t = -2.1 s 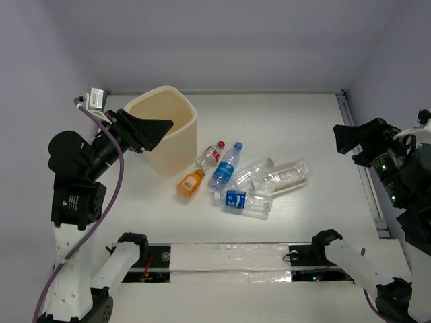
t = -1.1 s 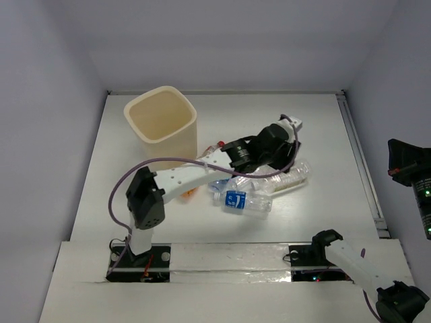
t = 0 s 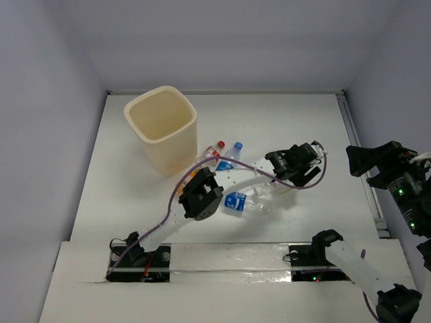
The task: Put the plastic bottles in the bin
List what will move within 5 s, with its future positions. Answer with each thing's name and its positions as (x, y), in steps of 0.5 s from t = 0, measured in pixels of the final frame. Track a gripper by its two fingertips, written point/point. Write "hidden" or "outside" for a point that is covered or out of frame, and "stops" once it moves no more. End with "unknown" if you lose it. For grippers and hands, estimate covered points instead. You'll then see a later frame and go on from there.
large clear bottle with pale label: (282, 183) (297, 167) (209, 66) (143, 91) (156, 118) (166, 129) stops
blue-label bottle with white cap: (243, 203) (238, 215) (239, 217) (239, 217) (239, 217) (240, 217) (243, 199) (203, 68) (165, 83) (173, 124) (172, 126)
robot's left gripper: (289, 168)/(300, 181) (303, 146)/(317, 158) (199, 44)/(220, 43) (127, 74)/(146, 67) (132, 93)/(153, 83) (131, 93)/(151, 87) (144, 119)/(158, 116) (149, 127)/(157, 125) (152, 137)/(160, 136) (178, 131)/(180, 132) (240, 155)/(248, 158)
robot's right gripper: (350, 142)/(374, 150) (359, 141)/(380, 149) (300, 154)/(305, 154) (241, 196)/(260, 187) (229, 205)/(248, 196) (225, 215)/(241, 207) (229, 193)/(241, 185) (192, 60)/(208, 61) (158, 72)/(174, 75) (183, 69)/(193, 69) (296, 118)/(296, 118)

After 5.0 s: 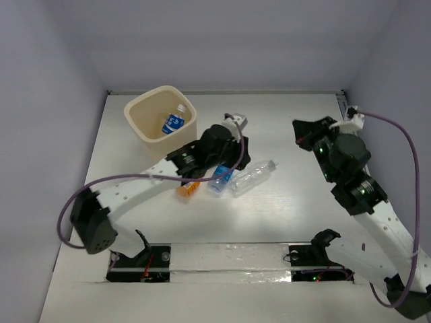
clear unlabelled bottle: (253, 178) (253, 177) (256, 166) (234, 120) (140, 68) (142, 82) (150, 98) (160, 114) (156, 118) (152, 123) hidden
blue-tinted bottle with blue cap: (225, 168) (225, 168) (225, 168) (225, 168) (225, 168) (226, 169) (230, 166) (239, 138) (182, 108) (157, 106) (156, 114)
robot's left gripper: (240, 155)/(248, 158) (258, 157)/(275, 167) (263, 166)/(273, 173) (242, 82)/(258, 86) (125, 54)/(142, 50) (134, 67)/(148, 62) (142, 85)/(156, 81) (138, 90)/(159, 85) (137, 89)/(147, 85) (136, 89)/(146, 84) (152, 86)/(161, 84)
robot's right gripper: (296, 118)/(296, 118) (308, 159)/(321, 169) (317, 162)/(332, 173) (318, 149)/(320, 151) (240, 154)/(261, 159) (225, 154)/(244, 160) (227, 158)/(240, 163) (239, 125)/(250, 130) (181, 63)/(196, 66) (154, 109)/(173, 105) (159, 97)/(182, 91)

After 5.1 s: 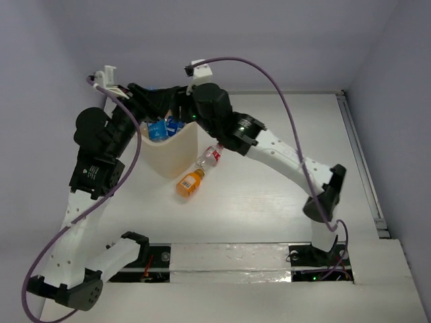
blue-tinted bottle with blue cap: (156, 115) (156, 117) (156, 117) (156, 117) (156, 117) (156, 117) (156, 117) (157, 117) (157, 117) (160, 117) (166, 117)
small bottle with red cap: (210, 155) (210, 155) (210, 155) (212, 156) (223, 150) (227, 93) (156, 85) (127, 91) (131, 94) (140, 101) (149, 110)
small orange bottle: (190, 183) (190, 183) (190, 183) (190, 183) (191, 184) (191, 184) (189, 181) (191, 180) (200, 180) (197, 143) (185, 82)
robot's left gripper: (166, 88)/(172, 88) (216, 153)/(225, 156) (217, 153)/(236, 157) (208, 147)/(227, 151) (213, 155)/(225, 158) (230, 93)/(245, 94) (143, 78)/(158, 73) (116, 88)/(130, 80) (127, 93)/(139, 87) (141, 107)/(154, 103) (128, 105)/(152, 96)
robot's right gripper: (172, 99)/(187, 96) (248, 142)/(248, 142) (262, 175)/(266, 176) (265, 187)/(269, 188) (254, 188)/(266, 192) (239, 197)/(246, 199) (192, 177)/(211, 183) (181, 179)/(199, 187) (187, 179)/(197, 184) (204, 166)/(217, 169) (177, 92)/(193, 93)

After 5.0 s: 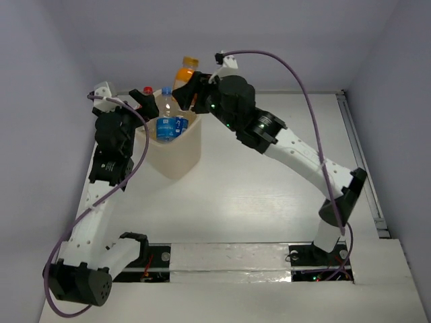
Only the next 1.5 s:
small orange bottle: (185, 82) (176, 116) (172, 123) (173, 124)
robot's left gripper: (127, 104)/(151, 95) (125, 111)/(148, 101) (126, 113)/(149, 103) (120, 106)/(141, 94)
robot's right gripper: (174, 91)/(189, 91) (165, 119)/(187, 116) (170, 112)/(194, 110) (245, 99)/(245, 99)

